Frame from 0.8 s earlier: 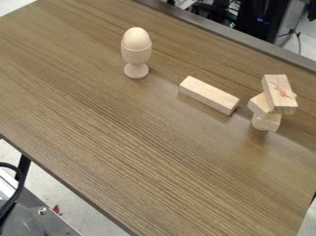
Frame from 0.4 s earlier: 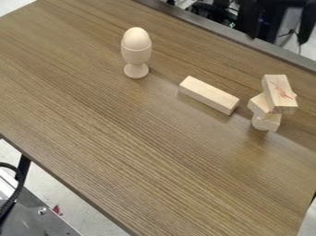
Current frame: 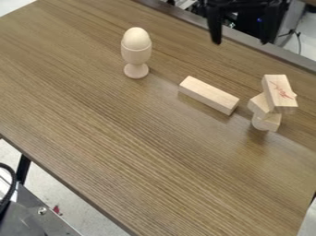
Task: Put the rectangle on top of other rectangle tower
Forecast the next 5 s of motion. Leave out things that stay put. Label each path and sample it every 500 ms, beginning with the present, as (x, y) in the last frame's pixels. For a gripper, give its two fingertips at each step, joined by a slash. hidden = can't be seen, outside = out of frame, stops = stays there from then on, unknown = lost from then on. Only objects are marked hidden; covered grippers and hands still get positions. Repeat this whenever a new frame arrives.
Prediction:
plain rectangular wooden block: (209, 95) (209, 95) (209, 95) (209, 95) (209, 95) (209, 95) (209, 95) (209, 96) (217, 84) (237, 51) (258, 19)
black robot gripper: (217, 44)/(264, 44) (195, 68)/(239, 64) (181, 86)/(219, 79) (184, 87)/(219, 77) (186, 87)/(218, 75) (189, 90)/(216, 76) (198, 97)/(224, 82) (203, 105)/(226, 92) (211, 97)/(235, 86) (226, 64)/(255, 57) (241, 32)/(275, 28)

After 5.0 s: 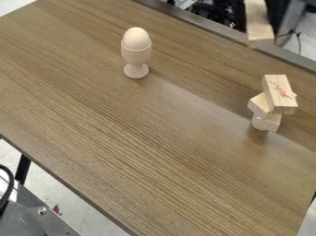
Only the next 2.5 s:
plain rectangular wooden block: (258, 19) (269, 44) (280, 69) (284, 81) (283, 83) (277, 91)
black robot gripper: (241, 32)/(275, 28) (251, 54)/(284, 53) (260, 77)/(294, 79) (264, 87)/(298, 90) (264, 89)/(298, 93) (260, 95)/(293, 100)

